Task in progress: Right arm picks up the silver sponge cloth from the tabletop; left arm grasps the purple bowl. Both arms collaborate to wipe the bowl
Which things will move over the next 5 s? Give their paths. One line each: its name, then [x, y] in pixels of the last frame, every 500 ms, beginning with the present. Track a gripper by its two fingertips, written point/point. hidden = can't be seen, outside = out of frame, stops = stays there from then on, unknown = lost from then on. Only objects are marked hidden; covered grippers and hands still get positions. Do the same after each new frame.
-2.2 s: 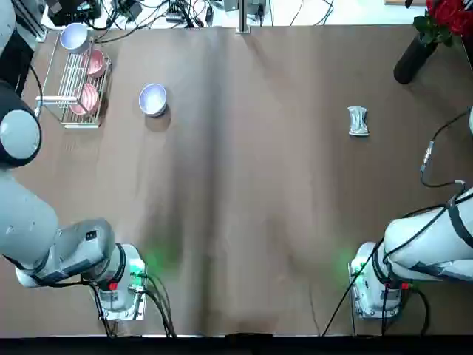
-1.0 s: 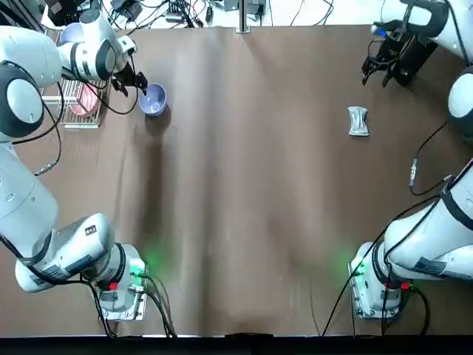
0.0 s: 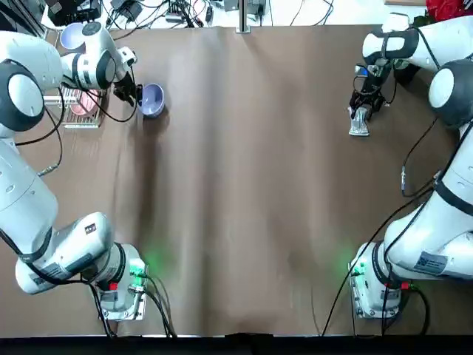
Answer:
purple bowl: [152, 101] [152, 100] [174, 90] [206, 89] [240, 96] [254, 103] [257, 107] stops
silver sponge cloth: [358, 121] [358, 121] [359, 122] [361, 119] [363, 114] [354, 103] [329, 93] [290, 92] [261, 106] [259, 109] [258, 112]
left gripper: [142, 102]/[134, 106] [143, 100]/[139, 103] [164, 91]/[161, 93] [197, 91]/[193, 94] [230, 98]/[226, 101] [244, 105]/[240, 108] [249, 108]/[245, 111] stops
right gripper: [352, 118]/[368, 121] [354, 122]/[365, 123] [357, 123]/[364, 125] [361, 120]/[365, 122] [364, 115]/[368, 116] [356, 103]/[359, 105] [331, 93]/[334, 95] [292, 93]/[296, 95] [265, 105]/[269, 106] [263, 109]/[266, 111] [258, 115]/[261, 117]

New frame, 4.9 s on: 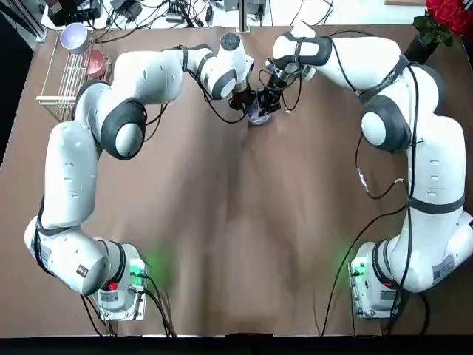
purple bowl: [258, 108] [257, 108] [258, 107] [258, 107] [258, 107] [257, 107] [257, 107] [251, 98] [227, 85] [184, 80] [154, 88]
silver sponge cloth: [258, 112] [257, 111] [257, 109] [259, 106] [264, 105] [269, 105] [274, 104] [314, 98] [352, 102] [361, 116] [361, 124]
left gripper: [250, 108]/[245, 111] [250, 108]/[245, 111] [250, 108]/[245, 111] [250, 108]/[245, 111] [250, 108]/[245, 111] [250, 108]/[245, 111] [250, 108]/[245, 111] [243, 99]/[238, 101] [218, 83]/[213, 86] [175, 77]/[171, 80] [146, 87]/[141, 89]
right gripper: [258, 115]/[262, 117] [256, 114]/[260, 116] [256, 109]/[260, 110] [260, 105]/[264, 107] [265, 104]/[268, 106] [270, 105]/[273, 106] [274, 105]/[278, 106] [315, 99]/[319, 100] [353, 102]/[357, 104] [362, 115]/[367, 117] [364, 93]/[377, 96]

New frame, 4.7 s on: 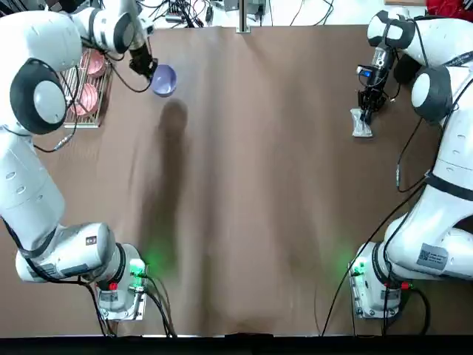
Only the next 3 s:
purple bowl: [163, 81] [147, 95] stops
left gripper: [154, 78]/[149, 81] [138, 94]/[134, 97] [141, 72]/[129, 73] [137, 30]/[120, 30] [134, 20]/[113, 22] [132, 20]/[108, 23] [130, 19]/[104, 23]
right gripper: [361, 121]/[368, 124] [367, 69]/[385, 71] outside outside outside outside outside

